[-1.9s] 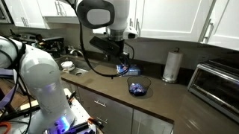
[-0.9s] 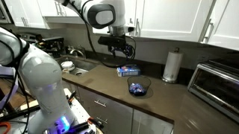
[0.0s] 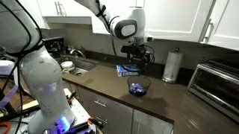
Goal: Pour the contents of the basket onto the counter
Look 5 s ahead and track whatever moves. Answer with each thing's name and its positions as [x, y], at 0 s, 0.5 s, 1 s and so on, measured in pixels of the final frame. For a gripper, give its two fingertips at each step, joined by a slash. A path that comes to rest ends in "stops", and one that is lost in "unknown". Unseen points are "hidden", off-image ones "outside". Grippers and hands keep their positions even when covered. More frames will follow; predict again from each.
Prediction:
black wire mesh basket: [139, 86] [139, 86] [139, 86] [139, 86] [139, 86] [139, 86] [139, 86] [137, 87] [133, 86] [133, 83] [136, 79]
pile of blue snack packets: [137, 89] [137, 89] [137, 89] [137, 89] [137, 89] [137, 89] [138, 89] [135, 90] [134, 89] [135, 87] [138, 83]
single blue snack packet: [136, 87] [136, 87] [136, 87] [136, 87] [136, 87] [136, 87] [136, 87] [134, 88] [132, 87] [133, 85] [136, 81]
gripper: [144, 67]/[133, 65] [148, 74]/[137, 71] [152, 79]/[141, 77] [151, 80]/[140, 77] [153, 87]/[142, 84] [155, 90]/[147, 87] [152, 90]/[149, 88] [148, 90]/[147, 90] [144, 88]/[143, 88] [142, 81]/[142, 81] [143, 74]/[143, 74]

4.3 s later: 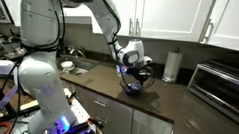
black wire mesh basket: [132, 85] [135, 81] [138, 77] [140, 75] [143, 76] [144, 75] [145, 74] [145, 72] [145, 71] [147, 73] [148, 76]
pile of blue snack packets: [133, 89] [137, 85] [140, 81] [143, 79] [146, 79] [148, 78] [148, 77] [143, 82] [134, 92] stops
single blue snack packet: [132, 87] [135, 83] [138, 80] [141, 79] [143, 80] [145, 80] [143, 82] [132, 84] [122, 78] stops
gripper: [143, 84]/[142, 84] [143, 77]/[143, 77] [144, 72]/[143, 72] [148, 66]/[147, 66] [145, 66]/[145, 67] [144, 66]/[144, 66] [142, 63]/[142, 63] [140, 61]/[140, 61] [138, 59]/[138, 59] [137, 60]/[137, 61] [145, 65]/[145, 65]

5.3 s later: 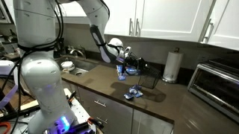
black wire mesh basket: [149, 77] [144, 79] [139, 80] [135, 80] [129, 79] [119, 79] [108, 80] [100, 79] [99, 74] [100, 69] [101, 68]
gripper: [150, 68]/[150, 68] [152, 72]/[151, 72] [147, 74]/[147, 74] [141, 73]/[140, 73] [136, 70]/[135, 70] [125, 73]/[125, 73] [118, 76]/[118, 76] [110, 76]/[110, 76] [109, 72]/[109, 72] [110, 66]/[110, 66] [112, 67]/[111, 67]

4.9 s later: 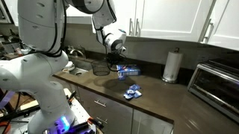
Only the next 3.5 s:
black wire mesh basket: [101, 68] [100, 70] [97, 71] [96, 73] [95, 74] [94, 76] stops
gripper: [111, 67]/[111, 67] [110, 68]/[110, 68] [107, 69]/[107, 69] [106, 69]/[105, 69] [104, 70]/[104, 70] [104, 72]/[103, 72] [107, 73]/[101, 72] [111, 71]/[102, 71]

